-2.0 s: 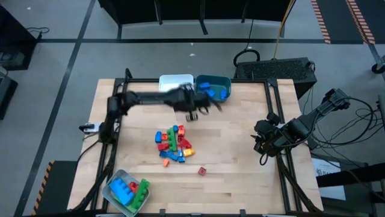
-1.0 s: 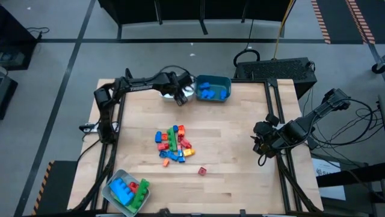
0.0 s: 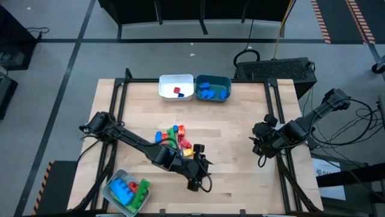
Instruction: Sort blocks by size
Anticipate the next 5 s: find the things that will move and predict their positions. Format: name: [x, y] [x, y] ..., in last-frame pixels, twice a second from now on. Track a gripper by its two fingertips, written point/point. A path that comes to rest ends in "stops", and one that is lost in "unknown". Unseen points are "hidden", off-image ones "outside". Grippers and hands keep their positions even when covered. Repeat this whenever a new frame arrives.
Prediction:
small red block: hidden hidden hidden hidden hidden [201, 171] hidden hidden hidden [169, 95] [166, 94]
robot's left gripper: [213, 164]/[212, 173] [207, 156]/[205, 167] [207, 163]/[203, 175] [208, 168]/[204, 180] [206, 168]/[203, 180] [205, 169]/[203, 176] [207, 157]/[206, 162] [183, 95]/[185, 99] [174, 80]/[179, 83] [176, 87]/[182, 95] [177, 129]/[174, 141]

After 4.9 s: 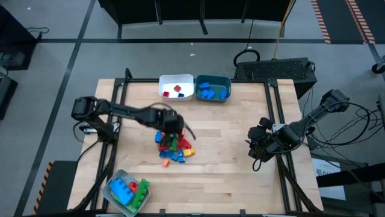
long green block: [172, 139] hidden hidden hidden [179, 134] [179, 133] [191, 127] [194, 125] stops
medium red block: [163, 146] hidden hidden [144, 149] stops
small red block: [180, 139] hidden hidden [186, 135] [187, 135] [188, 134] [201, 128] [205, 126] stops
small orange block: hidden [181, 128] [185, 128] [189, 127] [190, 127] [191, 127] [193, 116] [194, 114] [194, 114] [194, 114] hidden
small orange block: [181, 133] [181, 133] [183, 132] [185, 131] [186, 131] [187, 130] [196, 123] [198, 121] [198, 121] hidden hidden
small blue block: hidden hidden hidden [185, 127] [185, 127] [185, 125] [191, 120] [192, 119] [192, 119] hidden hidden
medium red block: [186, 143] [186, 143] [188, 143] [189, 143] [192, 142] [192, 142] [199, 144] stops
robot's left gripper: [176, 126]/[174, 137] [175, 136]/[170, 147] [179, 134]/[173, 144] [182, 134]/[176, 143] [184, 135]/[177, 143] [181, 136]/[177, 142] [190, 124]/[189, 129] [186, 132]/[186, 132] [191, 124]/[191, 126] [192, 120]/[191, 128] [190, 121]/[189, 129]

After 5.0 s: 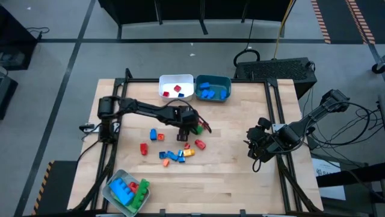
long green block: [194, 125] [193, 125] [192, 130] [161, 155] [133, 175] [126, 181] stops
robot's left gripper: [190, 121]/[189, 129] [190, 124]/[189, 130] [191, 127]/[190, 133] [157, 158]/[157, 166] [127, 176]/[128, 184] [122, 178]/[119, 188] [139, 168]/[140, 179] [142, 136]/[151, 140] [137, 145]/[146, 148] [141, 147]/[149, 149] [144, 147]/[150, 149]

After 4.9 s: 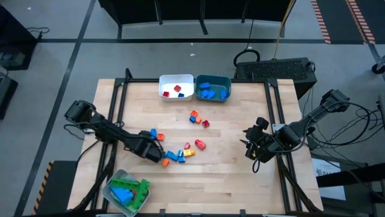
medium red block: hidden hidden [195, 94] [204, 91] [215, 88] [223, 87] stops
small orange block: [199, 120] [199, 120] [199, 120] [199, 120] [199, 120] [199, 120] hidden hidden hidden [183, 125] [183, 125]
small blue block: [192, 119] [192, 119] [192, 119] [192, 119] [192, 119] [192, 119] hidden [179, 115] [175, 113] hidden [175, 113]
robot's left gripper: [142, 147]/[150, 149] [155, 142]/[160, 143] [189, 100]/[193, 102] [205, 80]/[209, 82] [207, 78]/[214, 82] [207, 109]/[211, 117] [207, 115]/[212, 123] [205, 120]/[209, 127] [206, 122]/[209, 126] [191, 95]/[195, 98] [176, 82]/[181, 85]

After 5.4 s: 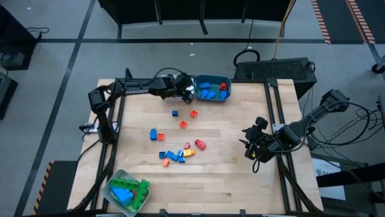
small orange block: [194, 114] hidden hidden hidden hidden hidden hidden hidden [172, 83] stops
robot's left gripper: [180, 86]/[188, 92] [190, 103]/[198, 110] [191, 110]/[198, 116] [193, 113]/[197, 117] [195, 110]/[199, 114] [172, 83]/[177, 86] [171, 83]/[178, 88] [174, 105]/[175, 114] [174, 109]/[175, 118] [176, 108]/[177, 116] [175, 112]/[176, 118]

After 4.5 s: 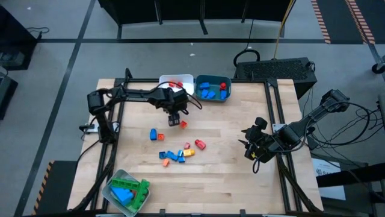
robot's left gripper: [176, 108]/[177, 116] [175, 112]/[176, 118] [176, 115]/[176, 118] [183, 91]/[184, 94] [177, 81]/[181, 86] [184, 114]/[184, 121] [184, 122]/[182, 130] [187, 118]/[185, 125] [188, 115]/[187, 122] [187, 112]/[188, 120] [184, 117]/[183, 127]

